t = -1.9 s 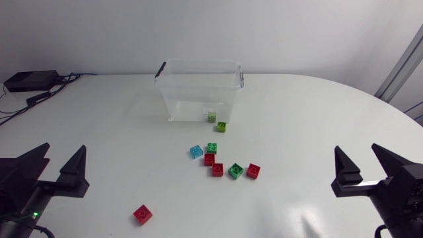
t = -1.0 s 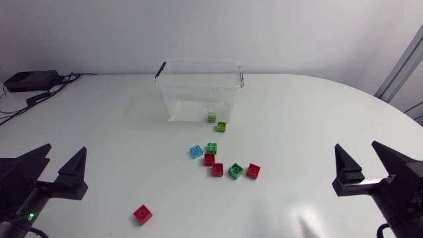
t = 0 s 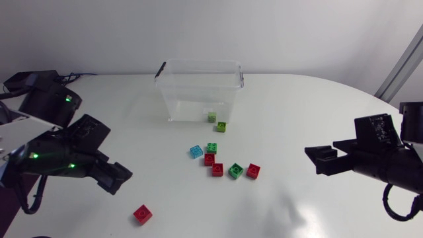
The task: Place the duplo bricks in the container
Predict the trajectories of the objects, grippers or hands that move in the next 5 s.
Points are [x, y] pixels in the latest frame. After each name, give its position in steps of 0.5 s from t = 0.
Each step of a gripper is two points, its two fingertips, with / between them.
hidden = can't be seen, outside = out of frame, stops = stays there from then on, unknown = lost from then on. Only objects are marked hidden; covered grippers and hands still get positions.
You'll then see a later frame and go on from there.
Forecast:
red duplo brick: [142, 214] hidden hidden hidden [143, 204] [153, 158] [162, 113] [171, 89] [180, 97] [191, 102] [194, 100]
red duplo brick: [253, 171] [253, 171] [253, 171] [253, 171] [253, 171] [253, 170] [253, 168] [251, 154] [246, 121] [240, 90] [230, 77]
robot's left gripper: [108, 164]/[133, 182] [123, 193]/[141, 216] [126, 208]/[143, 233] [139, 215]/[147, 226] [137, 202]/[144, 209] [147, 143]/[154, 148] [154, 94]/[162, 98] [169, 75]/[177, 77] [174, 73]/[182, 75] [164, 64]/[183, 69] [171, 99]/[190, 111]
robot's right gripper: [303, 151]/[333, 146] [299, 162]/[327, 153] [292, 169]/[318, 157] [276, 172]/[298, 157] [260, 178]/[275, 160] [249, 183]/[262, 165] [250, 180]/[256, 171] [258, 171]/[263, 164] [250, 140]/[256, 133] [239, 97]/[246, 91] [231, 83]/[238, 78]

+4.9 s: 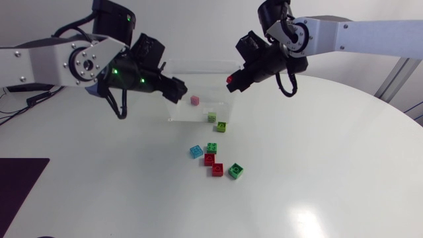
red duplo brick: [231, 80] [224, 66] [215, 82] [205, 99] [204, 102] stops
light blue duplo brick: [196, 151] [196, 151] [196, 151] [196, 151] [197, 152] [192, 139] [182, 97] [184, 74] [186, 79] [182, 114] [188, 115]
green duplo brick: [235, 171] [235, 171] [235, 171] [235, 171] [235, 171] [235, 171] [235, 171] [239, 164] [243, 144] [245, 106] [232, 82]
robot's left gripper: [167, 83]/[188, 94] [180, 129]/[194, 145] [183, 149]/[194, 166] [191, 149]/[200, 165] [196, 154]/[199, 160] [190, 148]/[194, 154] [179, 102]/[185, 108] [179, 63]/[186, 67] [185, 71]/[192, 74] [174, 68]/[192, 75] [170, 96]/[188, 110]
robot's right gripper: [233, 88]/[240, 83] [225, 73]/[233, 68] [222, 77]/[241, 66] [237, 118]/[258, 102] [235, 170]/[252, 150] [233, 182]/[250, 162] [231, 181]/[245, 165] [235, 177]/[240, 170] [246, 160]/[253, 152] [243, 113]/[250, 107] [233, 88]/[240, 83]

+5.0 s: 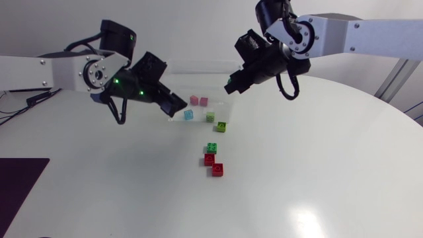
green duplo brick: [232, 82] hidden [220, 105] stops
red duplo brick: [210, 159] [210, 159] [210, 159] [210, 159] [210, 159] hidden [196, 168] [187, 150] [182, 114] [187, 74] [190, 73]
red duplo brick: [217, 170] [217, 170] [217, 170] [217, 170] [217, 170] [220, 170] [221, 169] [221, 169] [221, 169] [221, 169] [227, 161]
robot's left gripper: [170, 96]/[188, 110] [184, 130]/[196, 150] [189, 151]/[198, 172] [199, 151]/[207, 172] [201, 157]/[205, 178] [207, 156]/[209, 175] [210, 165]/[210, 173] [187, 151]/[188, 159] [183, 114]/[185, 121] [187, 65]/[193, 70] [191, 68]/[198, 72]
robot's right gripper: [233, 88]/[240, 83] [223, 70]/[230, 66] [217, 80]/[234, 71] [229, 86]/[252, 76] [235, 131]/[259, 117] [243, 154]/[266, 138] [243, 164]/[265, 146] [225, 175]/[244, 154] [222, 180]/[235, 160] [218, 178]/[226, 162] [226, 176]/[229, 168]

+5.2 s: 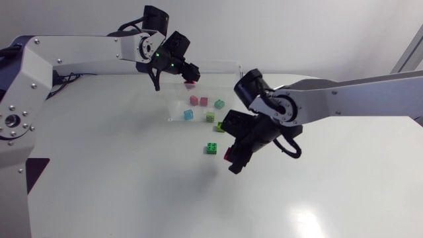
red duplo brick: [190, 83] [199, 106] [199, 106] [199, 106] [199, 106] [199, 106] [199, 106] hidden hidden hidden hidden
red duplo brick: [230, 155] [232, 109] [229, 78] [226, 76] [226, 90] [226, 104] [225, 112] stops
robot's left gripper: [189, 72]/[200, 79] [181, 72]/[199, 85] [189, 116]/[199, 136] [203, 135]/[209, 158] [204, 141]/[209, 163] [207, 146]/[209, 166] [210, 144]/[212, 162] [212, 150]/[213, 160] [211, 151]/[212, 160] [202, 152]/[204, 167] [201, 149]/[206, 163]
robot's right gripper: [229, 161]/[234, 154] [231, 108]/[238, 102] [228, 84]/[235, 79] [220, 68]/[228, 64] [216, 78]/[233, 70] [228, 86]/[251, 77] [234, 125]/[257, 114] [238, 134]/[262, 124] [239, 135]/[263, 125] [241, 137]/[264, 127] [247, 139]/[271, 129]

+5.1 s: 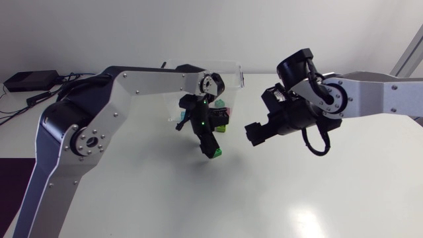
green duplo brick: [215, 151] [214, 151] [213, 151] [212, 151] hidden hidden [188, 104] stops
robot's left gripper: [204, 148]/[209, 162] [208, 148]/[216, 162] [210, 153]/[214, 160] [210, 143]/[214, 149] [202, 96]/[208, 101] [192, 55]/[200, 58] [185, 64]/[201, 70] [178, 69]/[198, 75] [171, 70]/[192, 76] [168, 70]/[190, 76] [166, 71]/[187, 77]
robot's right gripper: [247, 139]/[272, 129] [252, 136]/[276, 126] [255, 137]/[280, 128] [255, 138]/[279, 128] [246, 141]/[271, 129] [231, 145]/[255, 132] [218, 135]/[242, 124] [213, 130]/[236, 121] [218, 141]/[241, 133] [214, 136]/[236, 128] [212, 134]/[234, 127]

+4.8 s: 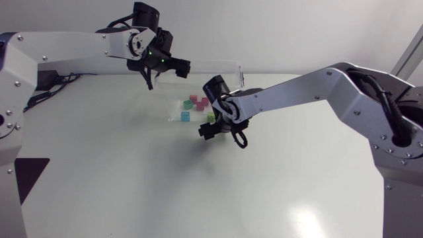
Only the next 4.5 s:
robot's left gripper: [167, 70]/[188, 76] [164, 65]/[186, 71] [161, 75]/[183, 83] [153, 77]/[176, 84] [151, 75]/[174, 82] [150, 73]/[174, 81] [150, 73]/[174, 81] [150, 73]/[174, 81] [147, 71]/[172, 79] [142, 71]/[168, 80]
robot's right gripper: [212, 133]/[234, 126] [213, 132]/[235, 126] [214, 133]/[237, 127] [218, 131]/[240, 125] [218, 132]/[239, 125] [219, 130]/[240, 124] [221, 127]/[236, 123] [225, 128]/[233, 126] [240, 129]/[249, 127] [241, 79]/[251, 77]

